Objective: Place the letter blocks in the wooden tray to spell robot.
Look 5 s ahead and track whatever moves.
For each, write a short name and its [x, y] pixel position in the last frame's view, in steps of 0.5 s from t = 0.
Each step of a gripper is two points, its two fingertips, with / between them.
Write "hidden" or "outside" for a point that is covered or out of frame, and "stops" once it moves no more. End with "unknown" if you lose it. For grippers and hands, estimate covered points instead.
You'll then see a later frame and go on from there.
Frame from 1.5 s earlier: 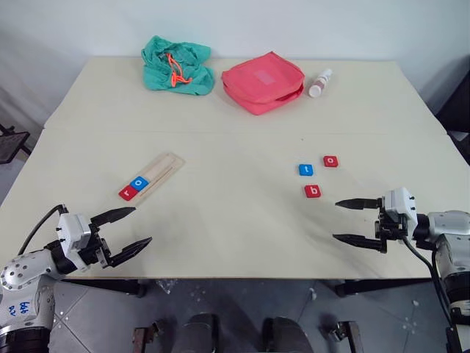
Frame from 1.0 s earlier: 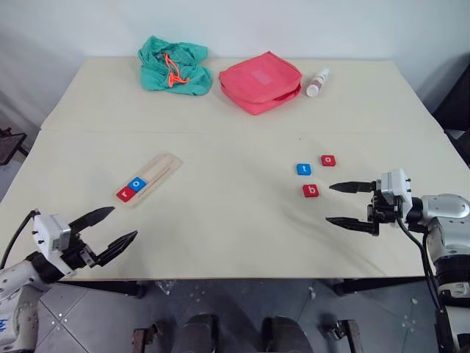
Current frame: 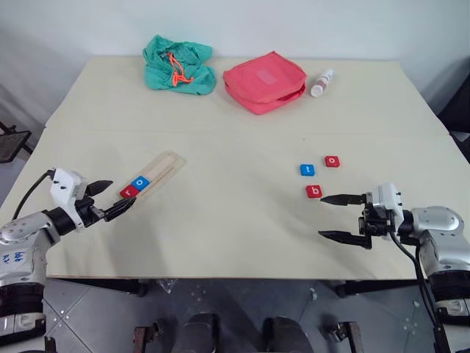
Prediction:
wooden tray: [152, 178] [151, 178] [150, 177] [150, 178] [169, 182] [216, 200] [251, 219] [268, 227] stops
red letter r block: [129, 193] [130, 192] [130, 192] [130, 192] [147, 195] [189, 206] [220, 218] [236, 224] stops
blue letter o block: [140, 183] [140, 183] [140, 183] [140, 182] [158, 186] [203, 200] [236, 217] [252, 224] stops
left gripper: [113, 182]/[137, 197] [117, 183]/[139, 200] [121, 185]/[142, 203] [123, 187]/[143, 203] [141, 189]/[156, 207] [186, 197]/[193, 222] [221, 207]/[222, 236] [237, 213]/[236, 241] [221, 195]/[224, 228] [206, 177]/[211, 215] [203, 192]/[205, 230]
right gripper: [319, 200]/[318, 232] [322, 197]/[319, 229] [324, 193]/[319, 226] [323, 192]/[318, 224] [322, 193]/[317, 225] [326, 199]/[323, 232] [335, 208]/[333, 242] [340, 211]/[336, 244] [343, 201]/[330, 226] [347, 192]/[325, 208] [343, 197]/[318, 209]

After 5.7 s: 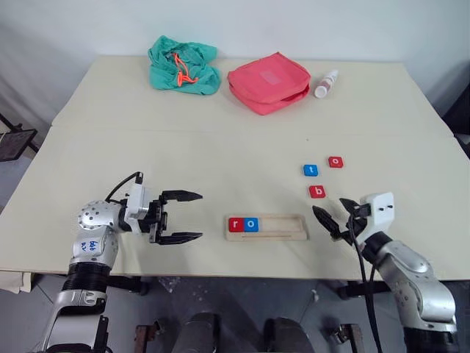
red letter b block: [317, 192] [315, 191] [315, 189] [310, 192] [305, 204] [331, 215] [331, 223] [332, 223] [333, 224] [327, 219] [318, 213]
right gripper: [339, 199]/[312, 206] [326, 186]/[303, 191] [322, 186]/[305, 190] [317, 189]/[301, 194] [313, 202]/[296, 206] [340, 213]/[320, 215] [341, 219]/[317, 228] [346, 215]/[332, 244] [332, 207]/[332, 239] [323, 205]/[324, 229] [316, 204]/[316, 220]

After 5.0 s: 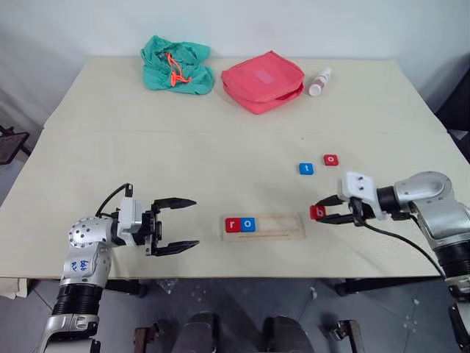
red letter b block: [318, 213] [289, 209] [270, 218] [265, 222] [264, 222] [263, 223] stops
right gripper: [316, 204]/[316, 220] [287, 201]/[286, 217] [268, 210]/[267, 226] [268, 214]/[267, 227] [275, 216]/[275, 224] [275, 218]/[275, 223] [278, 210]/[277, 214] [321, 175]/[306, 186] [356, 185]/[328, 196] [358, 180]/[329, 188] [350, 170]/[325, 177]

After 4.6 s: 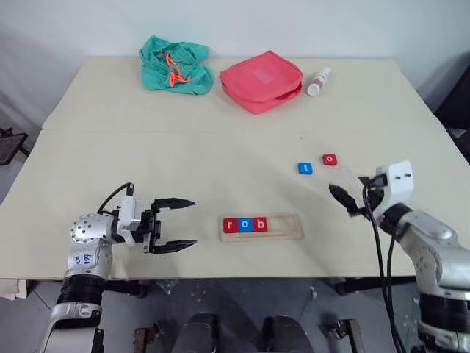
red letter o block: [330, 160] [328, 160] [326, 160] [324, 163] [329, 189] [327, 212] [322, 218] [321, 218] [322, 218] [322, 218] [308, 212]
left gripper: [195, 203]/[198, 241] [194, 203]/[197, 241] [193, 202]/[197, 241] [193, 203]/[196, 242] [192, 202]/[194, 240] [192, 200]/[193, 238] [192, 200]/[193, 238] [191, 199]/[192, 237] [188, 204]/[189, 243] stops
right gripper: [358, 177]/[329, 185] [348, 169]/[324, 175] [339, 160]/[320, 165] [331, 156]/[316, 161] [337, 184]/[319, 187] [336, 206]/[318, 208] [338, 207]/[312, 211] [338, 204]/[316, 222] [328, 204]/[317, 231] [321, 207]/[315, 227] [304, 203]/[302, 219]

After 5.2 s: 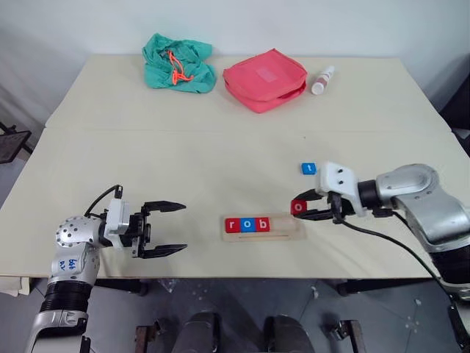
red letter o block: [298, 207] [279, 218] [277, 222] stops
blue letter t block: [308, 168] [308, 168] [308, 168] [308, 168] [307, 168] [305, 167] [304, 167] [302, 167] [313, 185] [327, 207] [332, 218]
left gripper: [187, 207]/[187, 245] [189, 213]/[189, 252] [184, 212]/[187, 252] [185, 210]/[187, 249] [189, 204]/[192, 242] [195, 200]/[197, 239] [195, 202]/[197, 241] [194, 202]/[197, 241] [196, 200]/[199, 239] [199, 198]/[202, 235] [201, 198]/[204, 235]
right gripper: [295, 199]/[293, 215] [274, 209]/[275, 226] [272, 213]/[273, 229] [269, 209]/[273, 242] [310, 175]/[299, 201] [325, 158]/[300, 171] [316, 160]/[293, 168] [308, 160]/[290, 168] [320, 180]/[303, 186] [335, 204]/[317, 208] [342, 214]/[321, 222]

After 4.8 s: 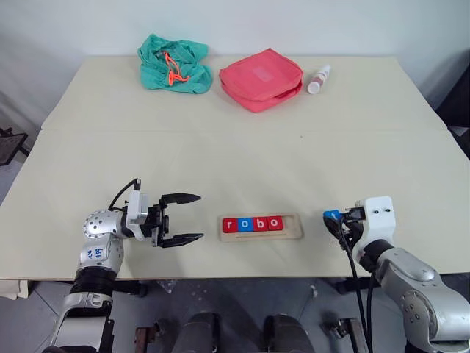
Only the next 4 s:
blue letter t block: [332, 216] [332, 220] [332, 221] [333, 221] [329, 221] [305, 221] [293, 222] stops
left gripper: [201, 198]/[204, 235] [202, 199]/[204, 236] [200, 203]/[202, 241] [196, 208]/[200, 246] [195, 210]/[199, 249] [195, 208]/[198, 247] [194, 207]/[198, 246] [195, 205]/[200, 243] [185, 198]/[194, 233]
right gripper: [342, 213]/[323, 217] [342, 214]/[318, 229] [337, 214]/[320, 230] [330, 213]/[323, 229] [321, 213]/[321, 229] [298, 213]/[297, 228] [286, 209]/[286, 233] [299, 205]/[296, 234] [332, 206]/[326, 236]

